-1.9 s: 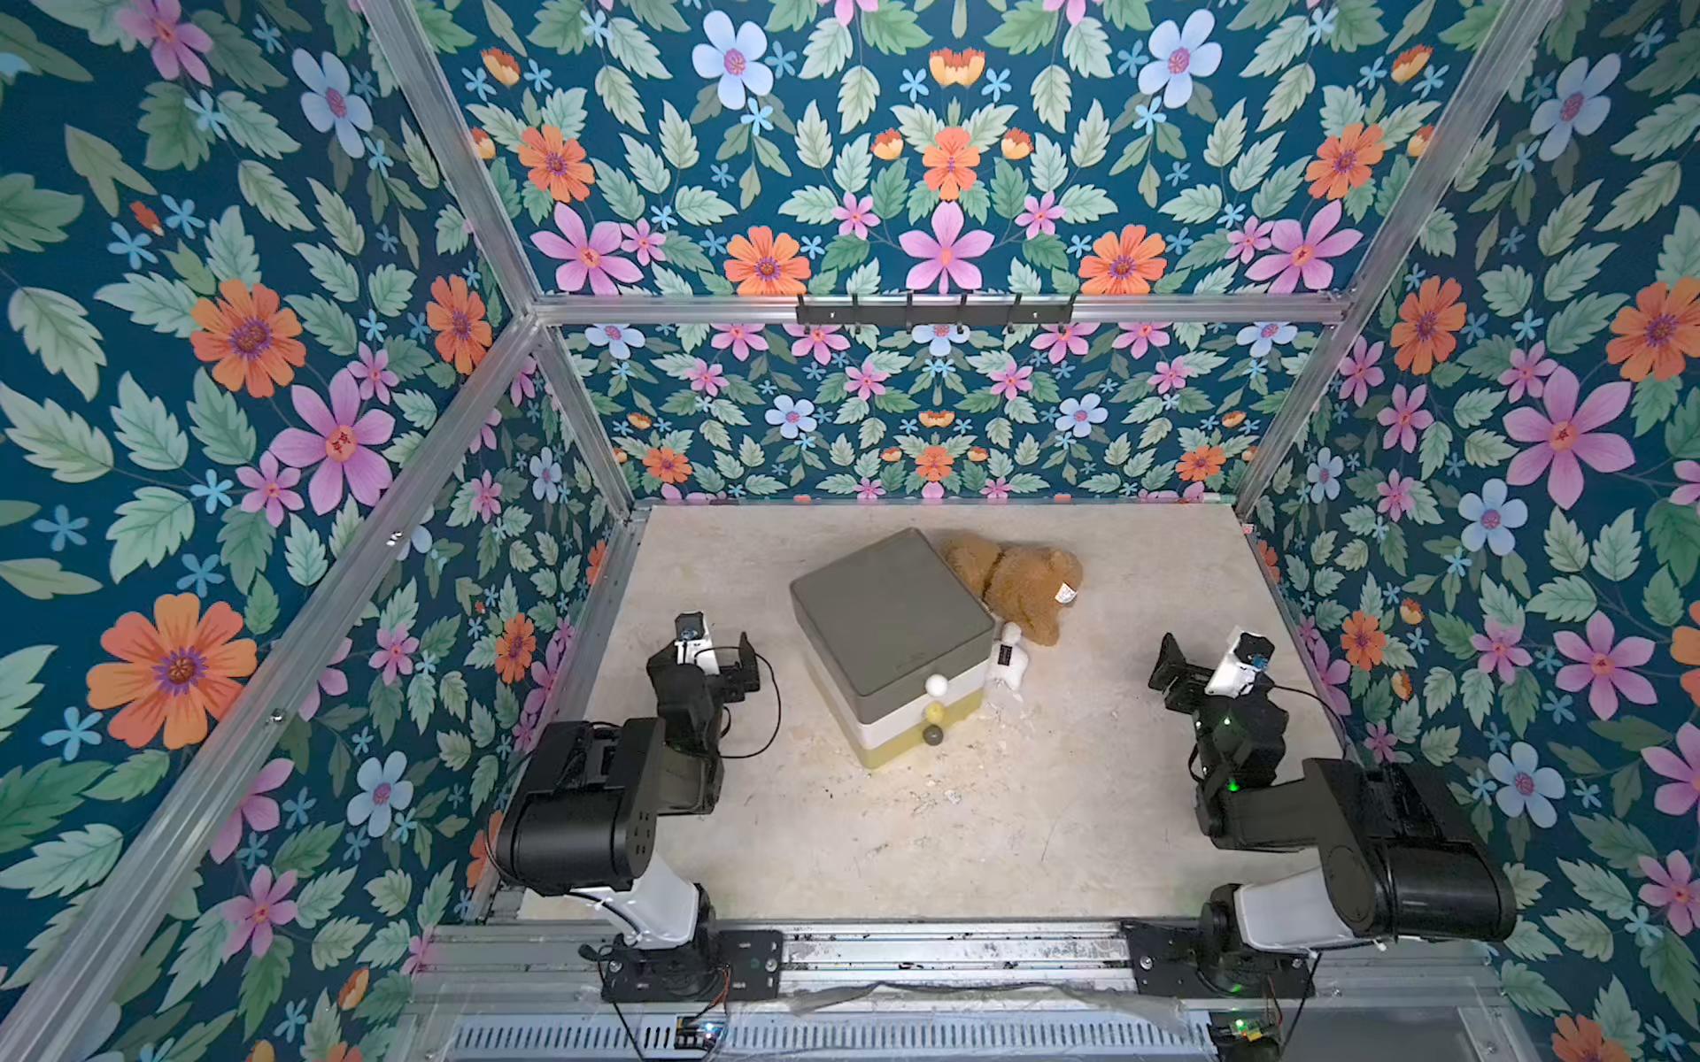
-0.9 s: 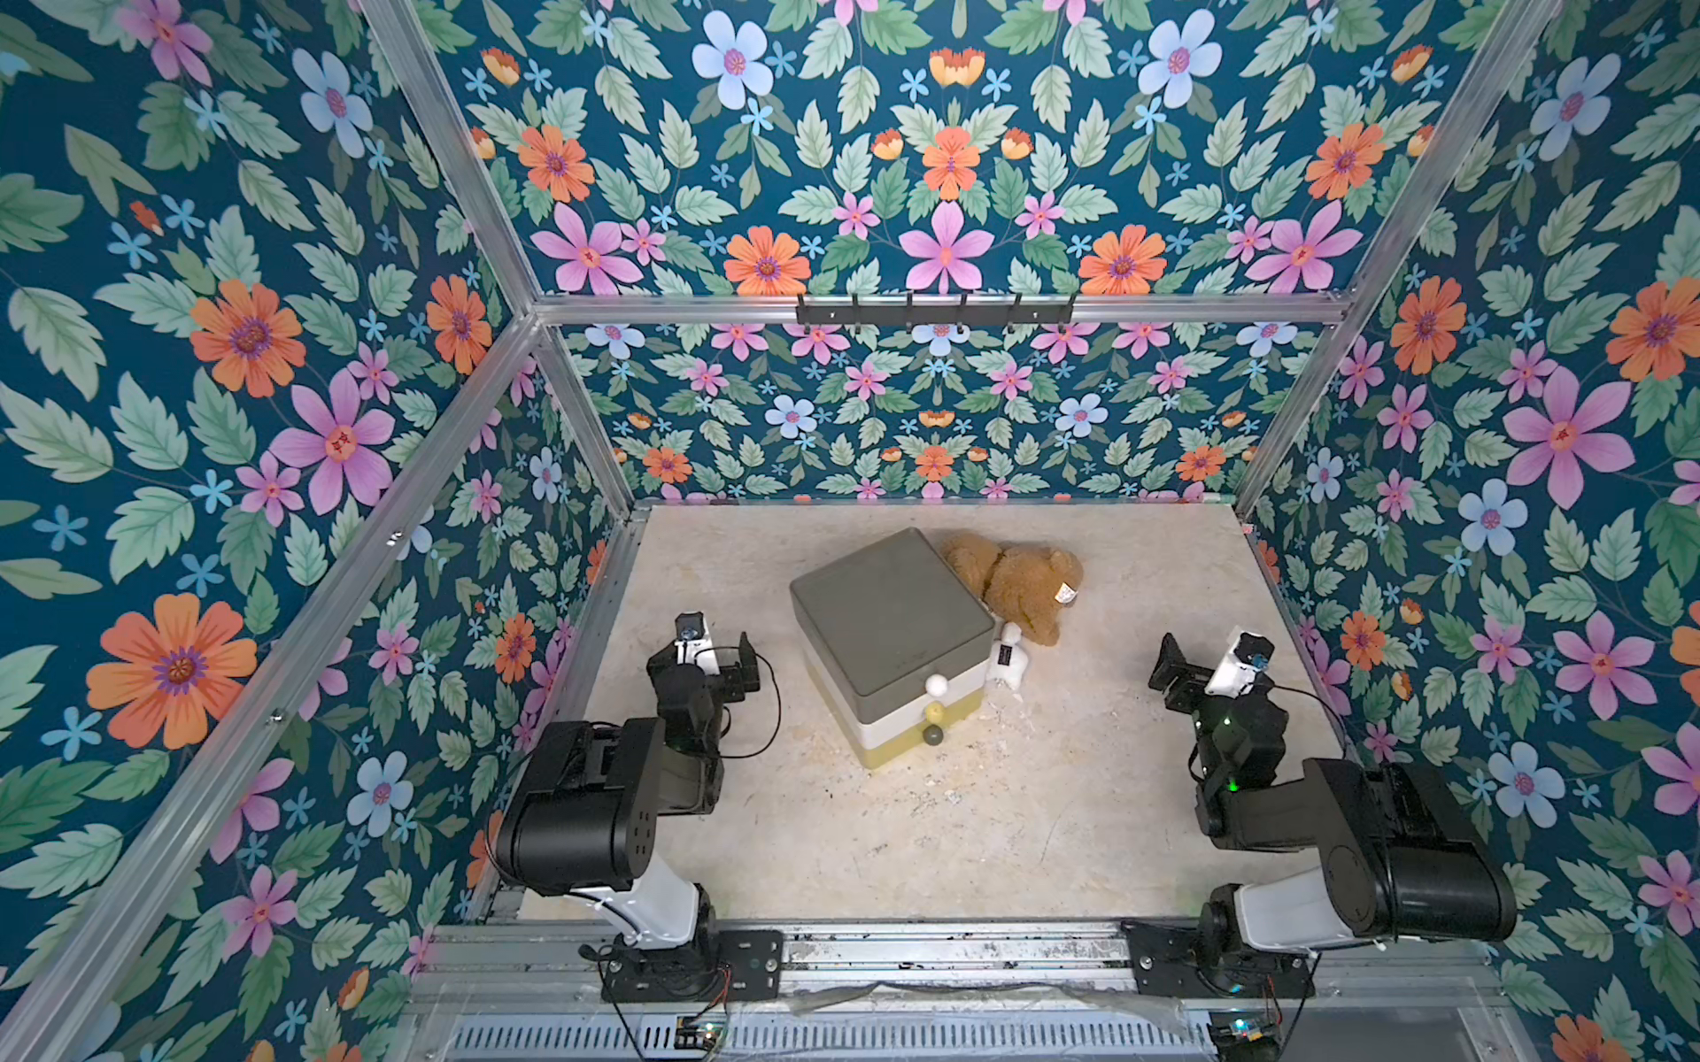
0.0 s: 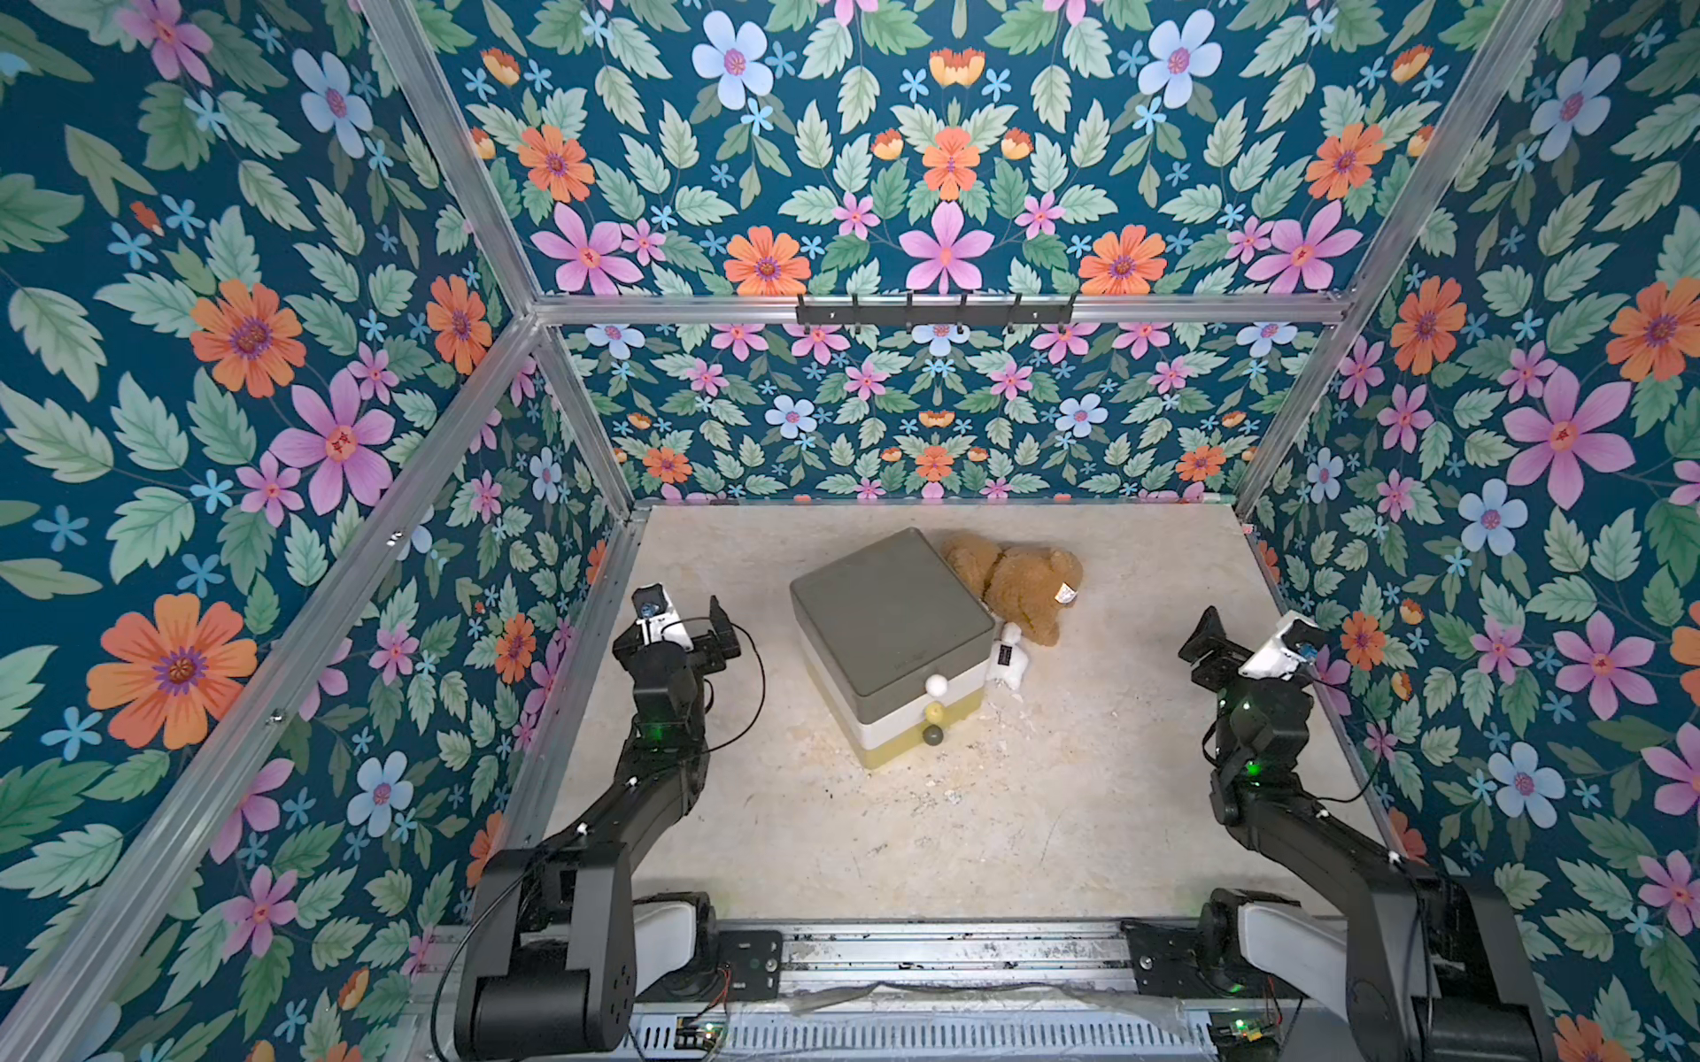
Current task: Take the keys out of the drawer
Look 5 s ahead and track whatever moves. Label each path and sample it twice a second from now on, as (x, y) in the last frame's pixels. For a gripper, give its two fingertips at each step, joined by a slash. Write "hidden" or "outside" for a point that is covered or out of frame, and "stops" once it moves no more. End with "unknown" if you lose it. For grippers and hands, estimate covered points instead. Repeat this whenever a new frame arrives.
robot's left gripper: (641, 618)/(709, 600) (642, 618)/(704, 586) (682, 596)/(741, 572) (764, 563)/(823, 553) (824, 554)/(891, 553) (841, 584)/(910, 591) (839, 597)/(908, 608) stops
robot's right gripper: (1211, 611)/(1274, 641) (1199, 565)/(1252, 600) (1129, 554)/(1161, 586) (1061, 579)/(1081, 610) (997, 638)/(1014, 666) (961, 672)/(977, 697) (938, 681)/(949, 699) (932, 675)/(942, 691) (933, 676)/(941, 689) (933, 676)/(940, 689) (972, 654)/(981, 669)

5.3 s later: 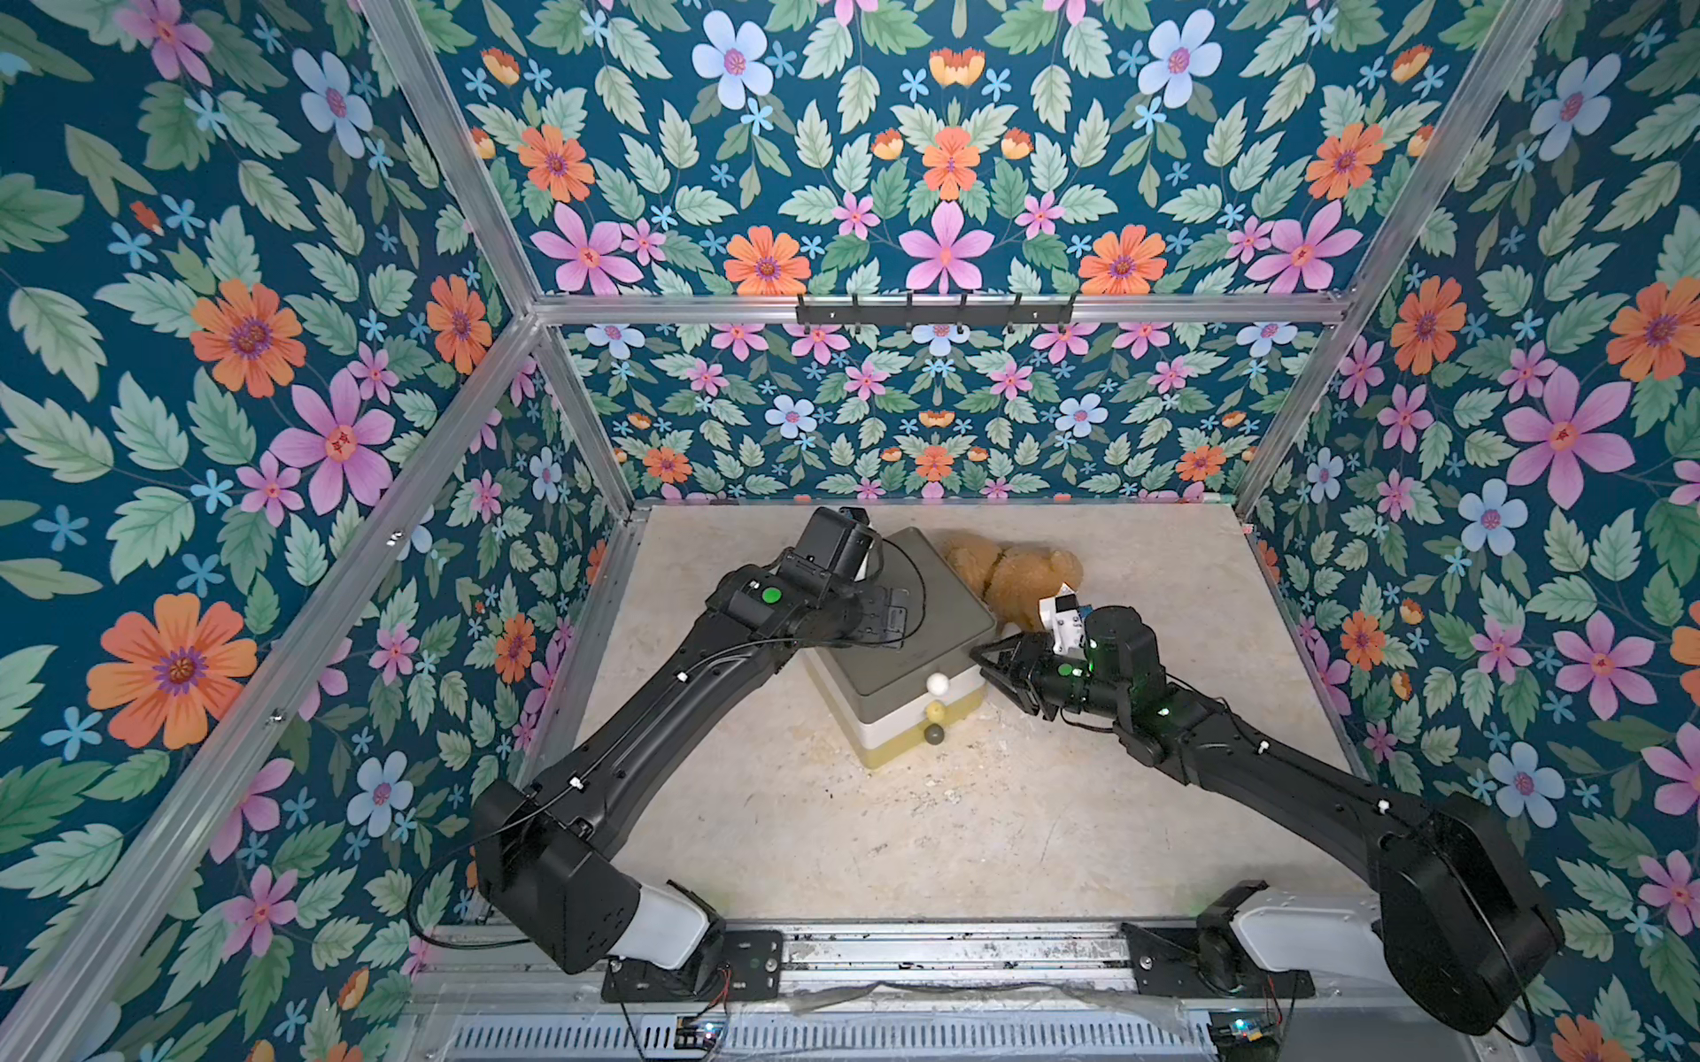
grey drawer with white knob: (900, 632) (906, 624) (906, 624) (906, 624) (906, 624) (906, 624) (912, 629) (919, 635) (932, 646) (951, 661) (964, 674)
robot's right gripper: (973, 651)/(983, 668) (983, 628)/(994, 645) (978, 667)/(992, 688) (949, 660)/(961, 680) (944, 659)/(954, 677) (940, 659)/(947, 673) (943, 660)/(949, 671) (955, 671)/(960, 682) (969, 685)/(975, 695) (992, 709)/(999, 718) (1011, 722)/(1018, 732)

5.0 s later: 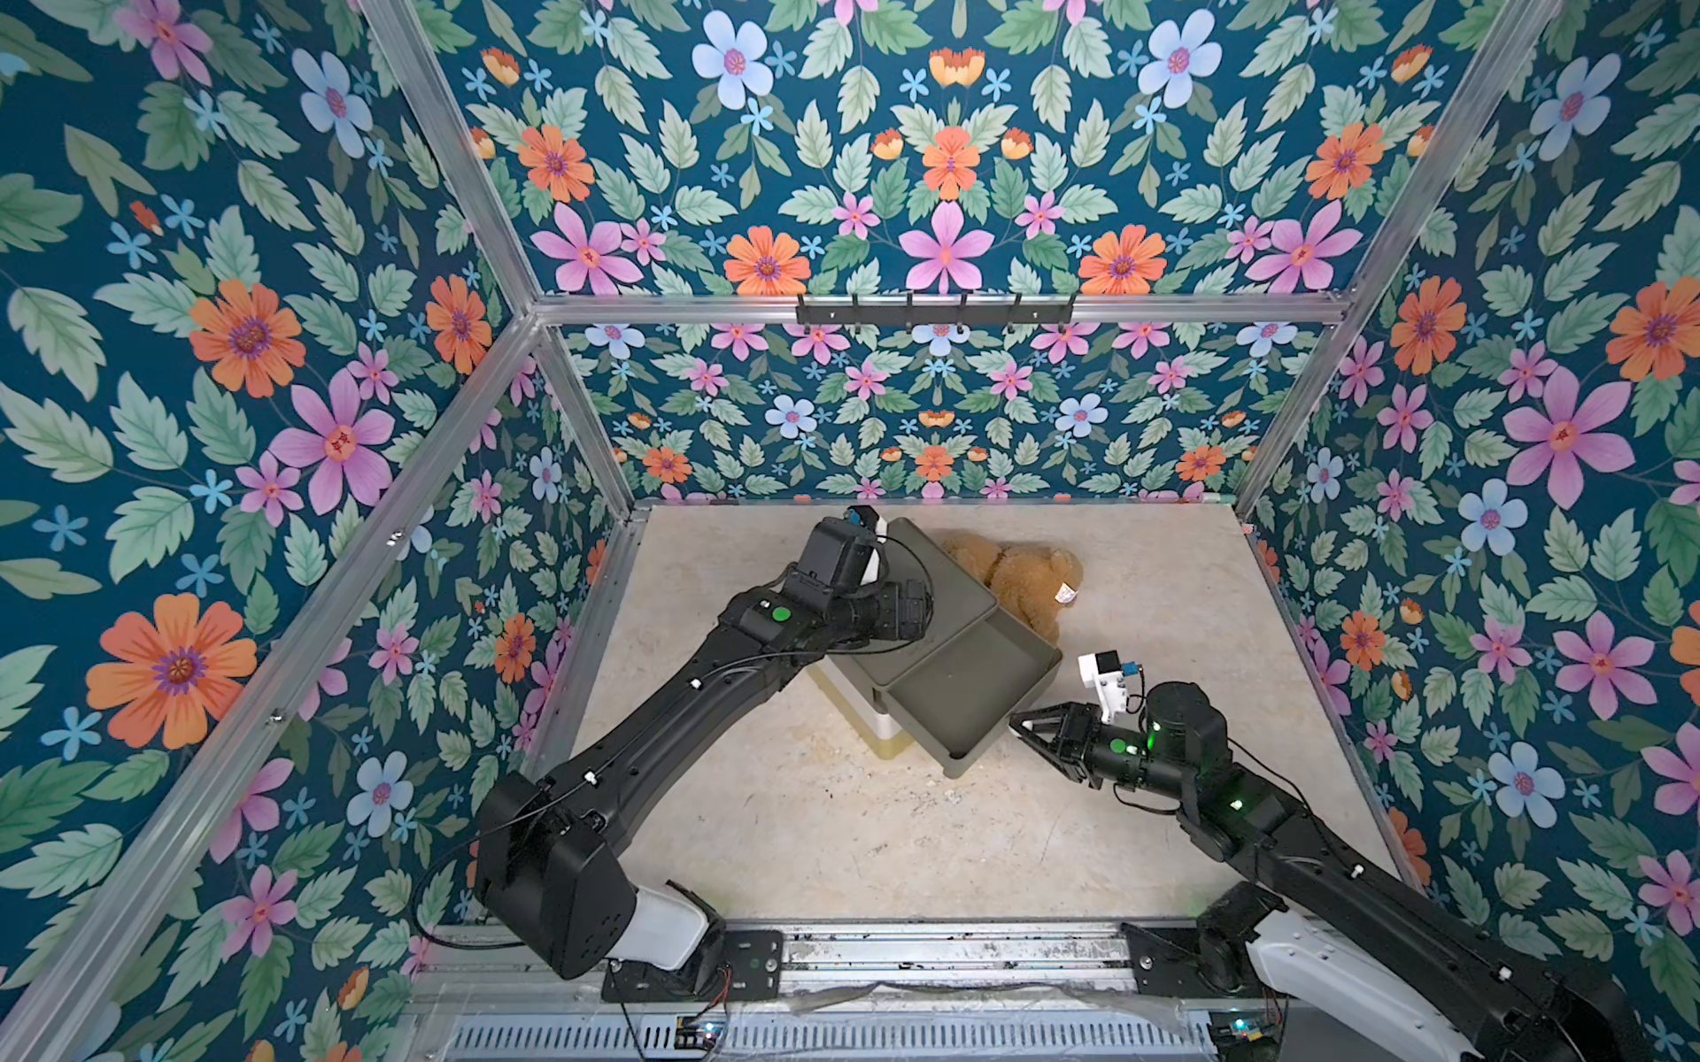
grey drawer with white knob: (964, 674) (975, 685) (981, 692) (987, 697) (993, 703) (991, 699) (979, 679) (966, 658) (954, 648) stops
key with blue tag: hidden hidden (900, 698) (921, 713) (946, 732) (966, 745) (972, 741) (961, 715) (946, 706) stops
key with blue tag: hidden (922, 669) (928, 673) (954, 702) (984, 736) (1002, 754) (1000, 741) (984, 717) (970, 706) stops
robot's right gripper: (1011, 722)/(1018, 732) (1024, 737)/(1030, 745) (1028, 744)/(1034, 753) (1035, 759)/(1043, 767) (1042, 770)/(1050, 778) (1048, 757)/(1057, 765) (1035, 716)/(1044, 725) (1026, 684)/(1036, 692) (1018, 660)/(1023, 664) (1021, 681)/(1037, 694) (1009, 684)/(1024, 698)

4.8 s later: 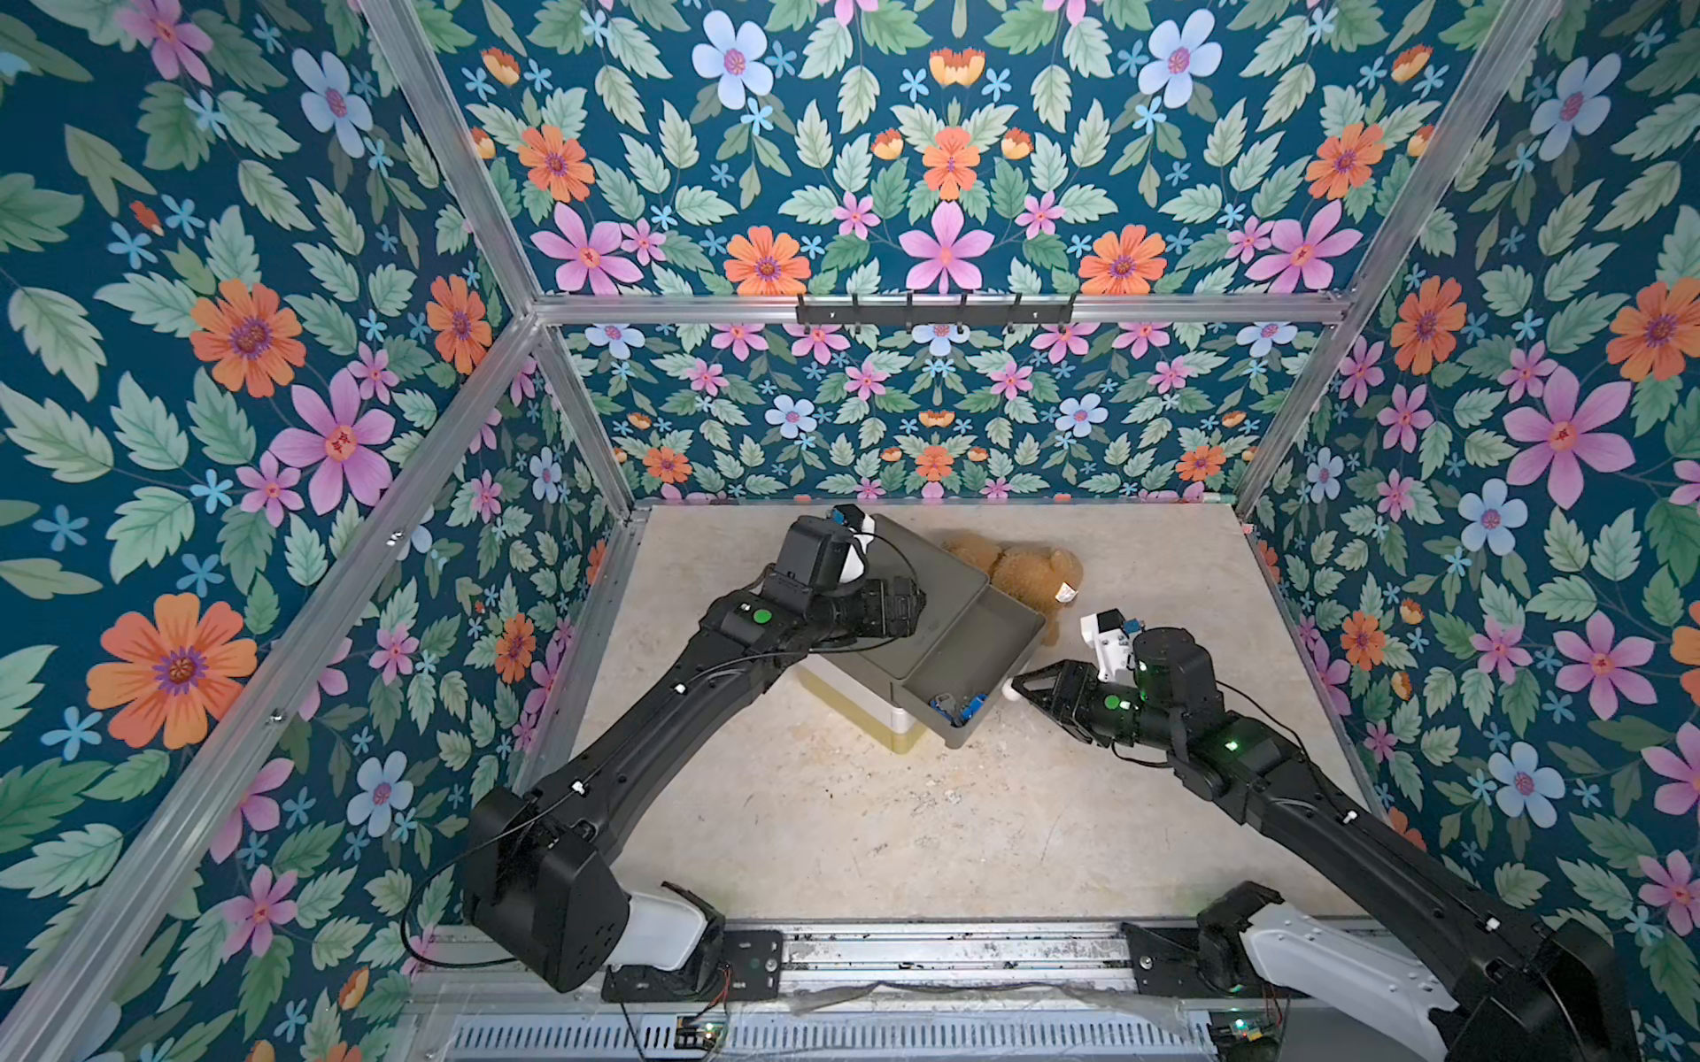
grey drawer with white knob: (954, 648) (954, 648) (954, 648) (954, 648) (955, 649) (976, 664) (989, 672) stops
key with blue tag: (946, 706) (946, 706) (946, 706) (946, 706) (947, 707) (968, 720) (978, 725) stops
key with blue tag: (970, 706) (970, 706) (970, 706) (970, 706) (971, 707) (994, 723) (1007, 730) stops
robot's left gripper: (862, 603)/(925, 603) (862, 603)/(925, 602) (861, 603)/(924, 603) (862, 602)/(925, 602) (863, 602)/(925, 601) (865, 600)/(927, 599) (867, 598)/(928, 598) (868, 596)/(929, 596) (846, 592)/(908, 589) (867, 606)/(928, 601) (862, 544)/(930, 559)
robot's right gripper: (1013, 682)/(1028, 696) (1007, 686)/(1019, 699) (1009, 680)/(1017, 689) (1006, 685)/(1015, 697) (1007, 684)/(1011, 691) (1033, 700)/(1038, 709) (1045, 705)/(1050, 713) (1051, 706)/(1066, 723) (1075, 668)/(1095, 686) (1029, 624)/(1057, 639) (1017, 588)/(1050, 604)

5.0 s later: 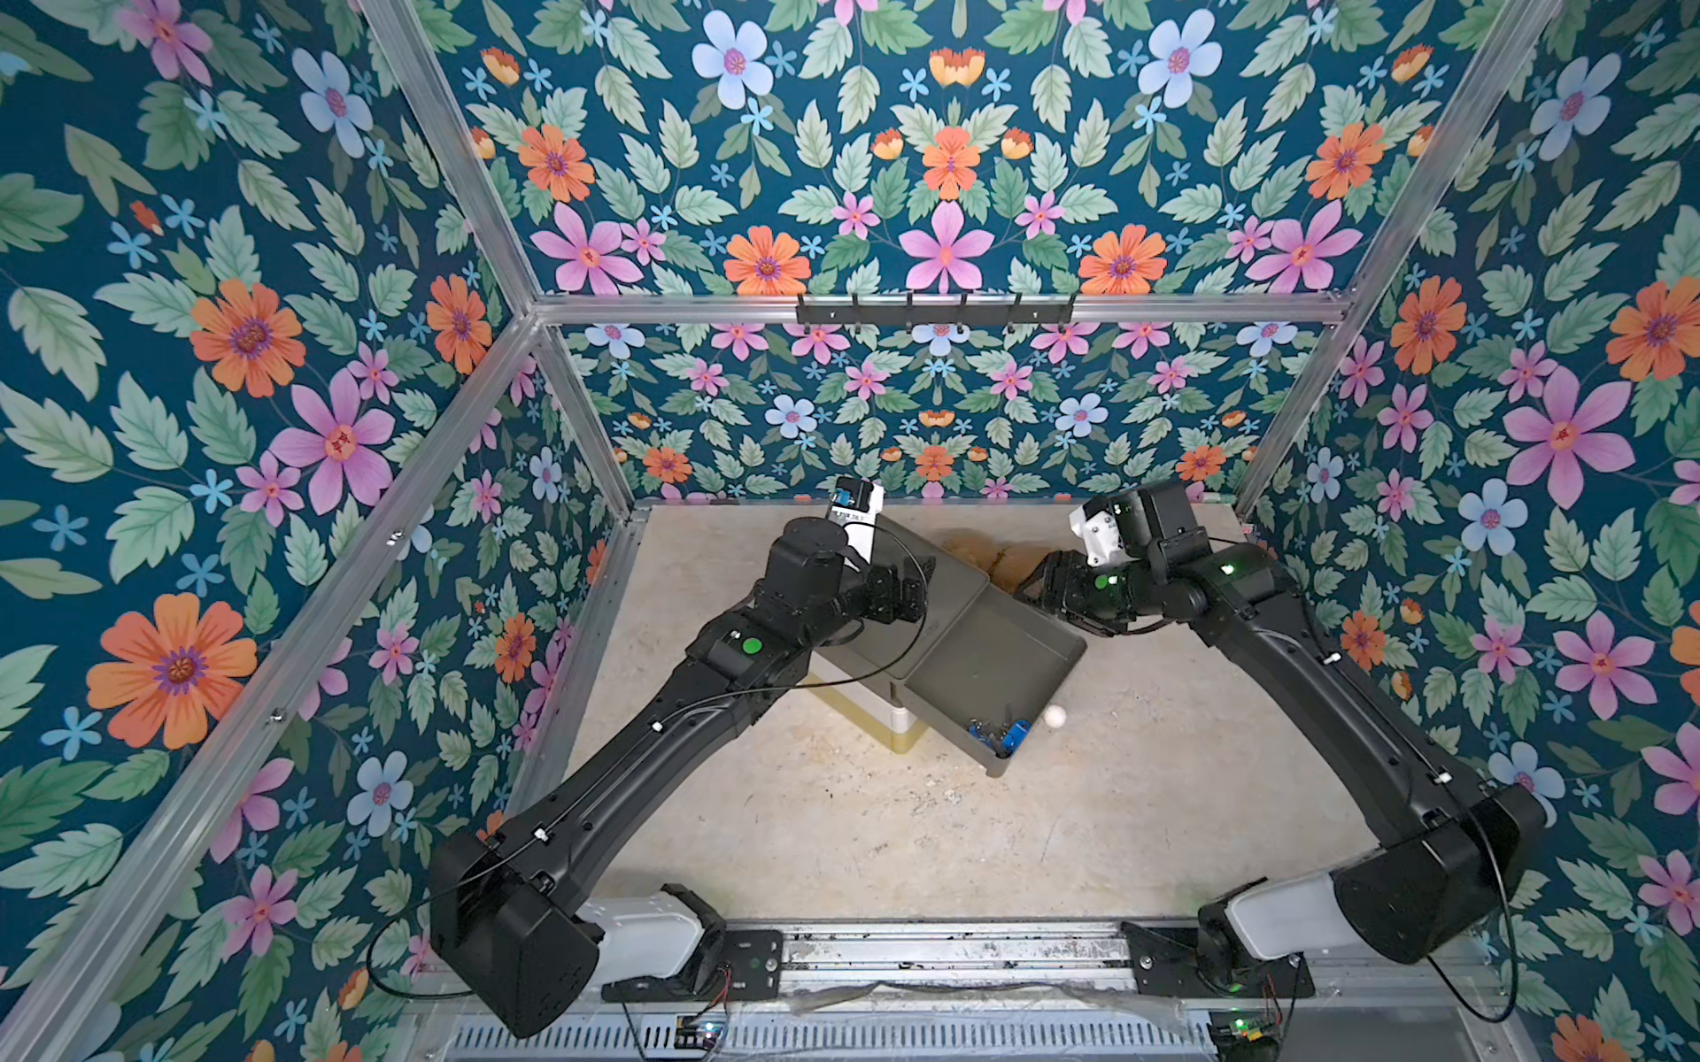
robot's left gripper: (865, 546)/(932, 561) (820, 553)/(891, 567) (800, 543)/(871, 559) (801, 547)/(870, 564) (800, 554)/(869, 570) stops
robot's right gripper: (1016, 592)/(1049, 608) (981, 608)/(1012, 624) (987, 679)/(1016, 688) (984, 727)/(985, 727) (987, 740)/(987, 740) (981, 718)/(982, 719) (970, 658)/(971, 658) (964, 665)/(990, 671) (980, 663)/(1005, 657) (972, 647)/(987, 631) (979, 673)/(990, 656)

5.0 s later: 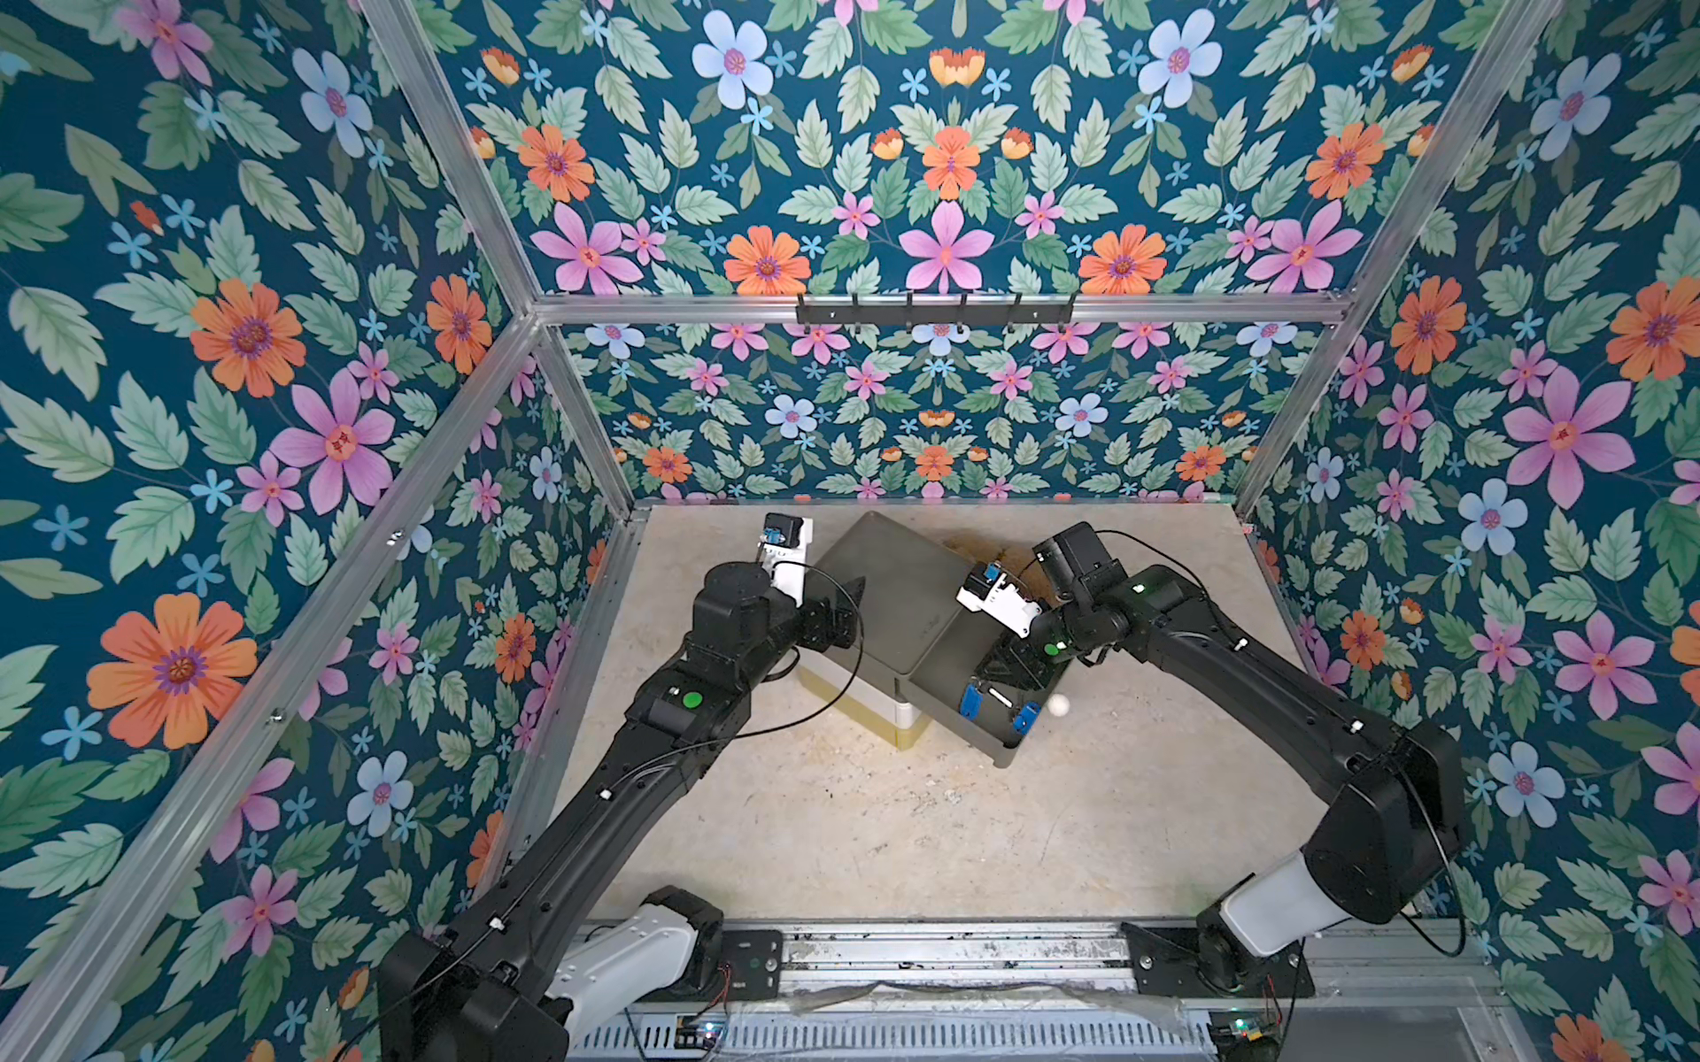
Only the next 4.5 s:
key with blue tag: (980, 701) (980, 701) (980, 701) (979, 698) (983, 671) (1033, 600) (1151, 598) (1127, 657) (1095, 669) (1083, 678)
robot's left gripper: (792, 564)/(861, 581) (791, 566)/(860, 582) (790, 565)/(859, 581) (787, 568)/(857, 583) (787, 569)/(856, 584) (809, 553)/(876, 571) (851, 533)/(912, 554) (873, 536)/(931, 559) (874, 548)/(931, 572) (875, 554)/(933, 577)
robot's right gripper: (979, 673)/(990, 656) (975, 677)/(985, 660) (968, 685)/(977, 668) (973, 680)/(973, 679) (974, 657)/(975, 656) (1034, 568)/(1034, 567) (1193, 562)/(1194, 563) (1134, 647)/(1135, 648) (1100, 660)/(1101, 661) (1092, 676)/(1092, 677)

